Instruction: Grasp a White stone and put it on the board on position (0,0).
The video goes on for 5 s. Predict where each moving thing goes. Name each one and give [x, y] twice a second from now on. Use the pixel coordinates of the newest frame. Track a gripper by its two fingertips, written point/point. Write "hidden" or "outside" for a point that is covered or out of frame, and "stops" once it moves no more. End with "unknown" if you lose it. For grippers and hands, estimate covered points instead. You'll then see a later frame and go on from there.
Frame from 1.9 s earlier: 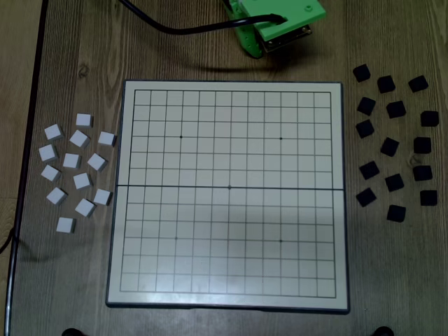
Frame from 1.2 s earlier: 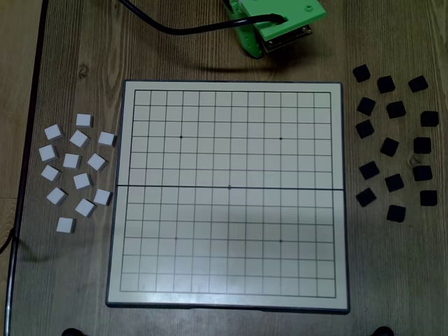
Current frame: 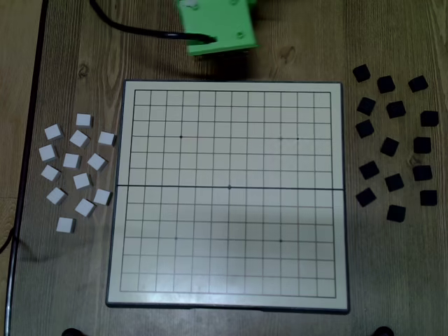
gripper: [207, 23]/[208, 23] [171, 24]/[171, 24] [122, 31]/[123, 31] [54, 26]/[55, 26] [34, 42]/[35, 42] [72, 72]/[80, 71] [77, 92]/[86, 92] [80, 103]/[88, 103] [76, 110]/[84, 111] [78, 107]/[87, 108] [76, 112]/[85, 112]

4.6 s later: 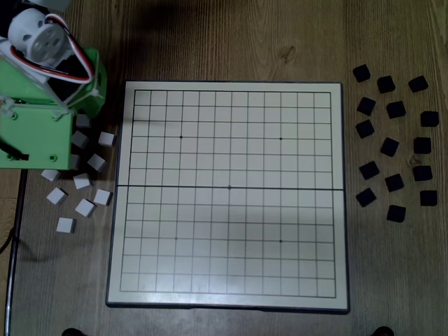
white square stone: [84, 120] [82, 122] [81, 122] [81, 122] [87, 111] [111, 89] [160, 83] hidden hidden hidden hidden
gripper: [77, 109]/[86, 109] [76, 112]/[85, 113] [79, 116]/[88, 117] [79, 118]/[81, 118] [80, 114]/[82, 114] [95, 73]/[97, 74] [165, 58]/[168, 58] [214, 111]/[217, 111] [213, 149]/[215, 150] [223, 161]/[225, 161] [218, 165]/[221, 165]

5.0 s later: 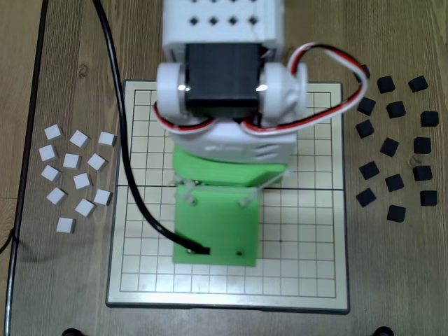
gripper: [218, 165]/[221, 165] [216, 171]/[219, 171] [216, 174]/[219, 174] [217, 175]/[219, 175] [213, 176]/[215, 176] [213, 174]/[215, 174] [215, 174]/[222, 174] [215, 174]/[222, 174] [221, 161]/[228, 161] [219, 162]/[226, 162] [219, 83]/[223, 83]

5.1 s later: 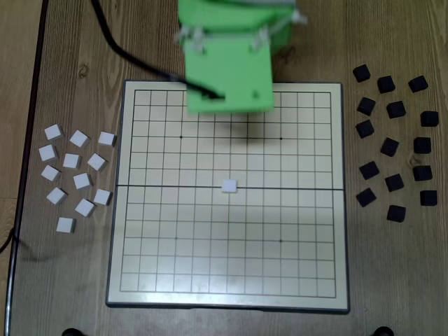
gripper: [220, 63]/[223, 63] [215, 36]/[217, 37] [218, 35]/[219, 35] [218, 24]/[219, 24] stops

